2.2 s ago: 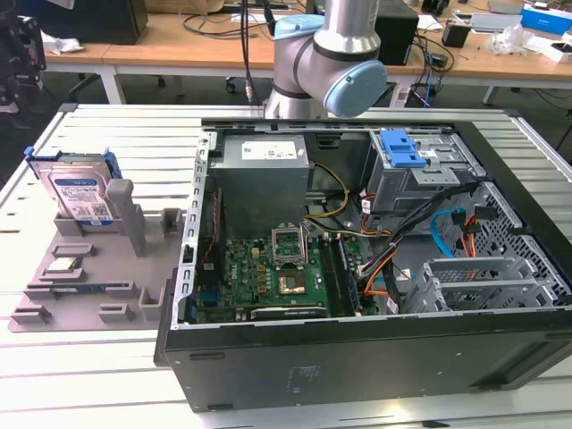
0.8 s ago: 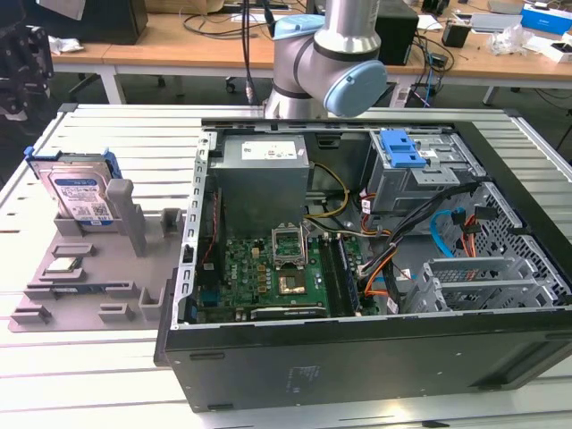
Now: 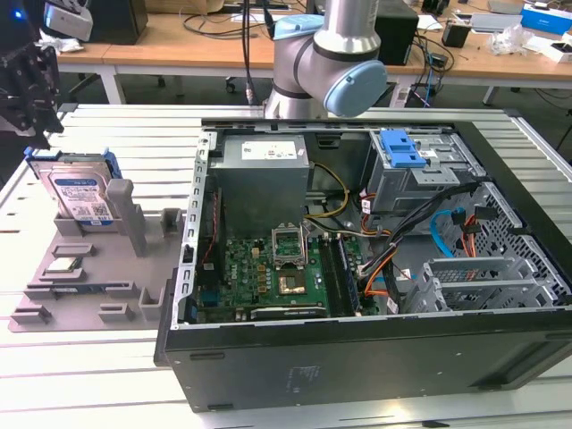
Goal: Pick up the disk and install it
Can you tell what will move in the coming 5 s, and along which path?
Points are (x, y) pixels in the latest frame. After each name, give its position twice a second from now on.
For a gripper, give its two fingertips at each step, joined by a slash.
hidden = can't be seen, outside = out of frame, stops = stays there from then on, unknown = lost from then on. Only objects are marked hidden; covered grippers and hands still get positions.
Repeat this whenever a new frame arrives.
black robot gripper: (40, 147)/(55, 131) (47, 160)/(61, 144) (49, 165)/(63, 149) (50, 164)/(63, 148) (50, 164)/(62, 148) (49, 164)/(61, 147) (53, 170)/(64, 154) (57, 176)/(68, 160) (61, 183)/(72, 167) (63, 186)/(74, 170) (65, 188)/(76, 172)

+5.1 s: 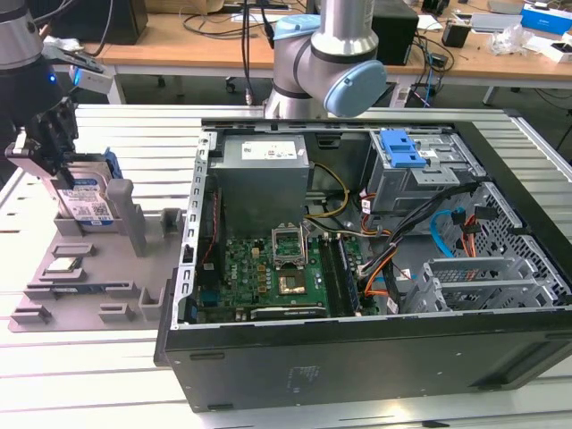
hard disk in blue caddy: (81, 193) (82, 193) (82, 193) (82, 192) (82, 192) (82, 192) (82, 192) (82, 190) (80, 188) (78, 181) (76, 175)
black robot gripper: (65, 189)/(76, 173) (65, 189)/(75, 174) (66, 189)/(75, 175) (66, 189)/(75, 176) (66, 189)/(74, 177) (66, 189)/(74, 177) (66, 189)/(74, 177) (65, 188)/(73, 175) (63, 185)/(71, 173) (60, 178)/(68, 165) (56, 171)/(65, 158)

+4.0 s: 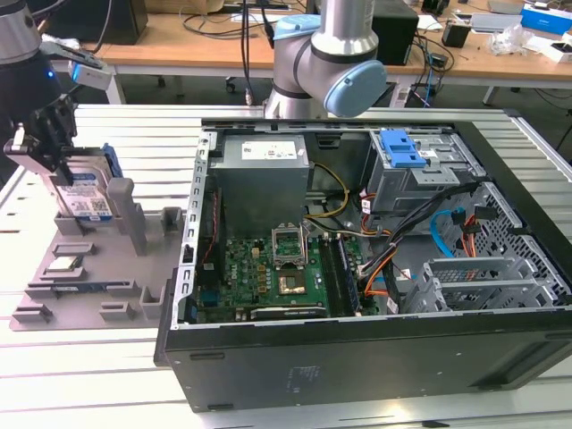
hard disk in blue caddy: (80, 188) (78, 181) (76, 175) (74, 168) (71, 162) (69, 156) (67, 152) (65, 147) (63, 143) (62, 139) (61, 136)
black robot gripper: (63, 185)/(71, 173) (60, 178)/(68, 165) (56, 171)/(65, 158) (52, 164)/(61, 151) (49, 157)/(58, 144) (46, 151)/(55, 138) (43, 146)/(52, 134) (40, 141)/(50, 129) (38, 137)/(47, 124) (35, 132)/(45, 120) (33, 128)/(43, 115)

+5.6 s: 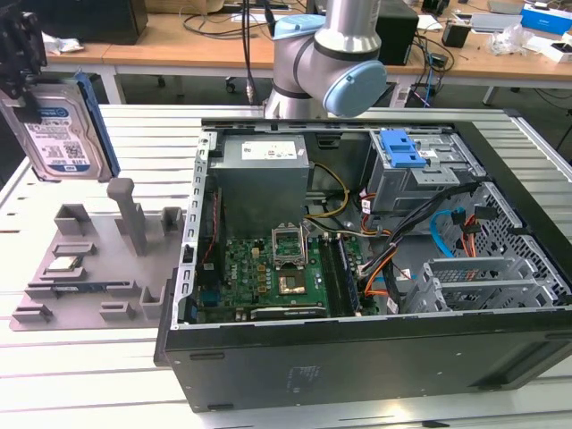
hard disk in blue caddy: (58, 131) (55, 123) (52, 115) (49, 108) (46, 101) (44, 94) (40, 85) (36, 77) (32, 70) (29, 64) (27, 57)
black robot gripper: (30, 122)/(40, 110) (27, 115)/(37, 102) (23, 107)/(33, 95) (19, 99)/(30, 87) (15, 91)/(26, 79) (11, 84)/(23, 71) (6, 74)/(18, 62) (2, 65)/(13, 53) (0, 57)/(9, 45) (0, 53)/(7, 41) outside

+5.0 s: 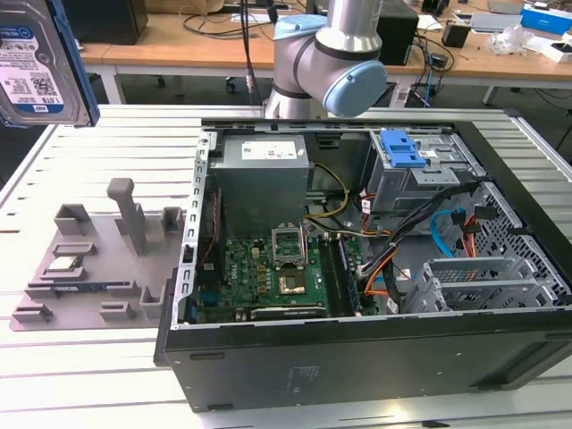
hard disk in blue caddy: (27, 57) (23, 49) (19, 41) (16, 31) (13, 23) (11, 20) (12, 19) (14, 19) (25, 19) (42, 19) (54, 19)

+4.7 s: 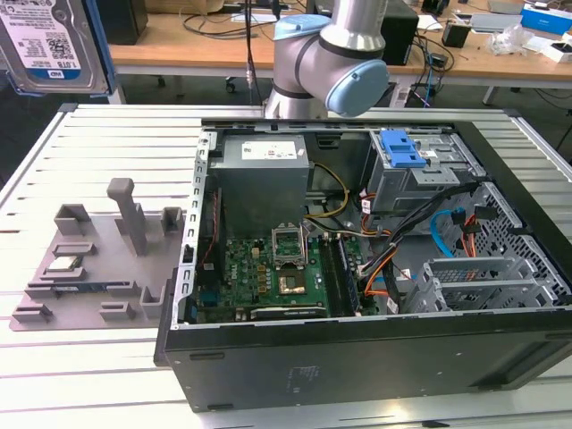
hard disk in blue caddy: (44, 19) (60, 19) (74, 19) (86, 19) (101, 20) (120, 20) (140, 20) (155, 21) (166, 21) (181, 21) (200, 21)
black robot gripper: outside outside outside outside (69, 1)/(80, 0) (91, 2)/(101, 0) (113, 3)/(123, 0) (129, 4)/(138, 0) (141, 4)/(149, 0) (158, 5)/(165, 0) (178, 6)/(184, 0)

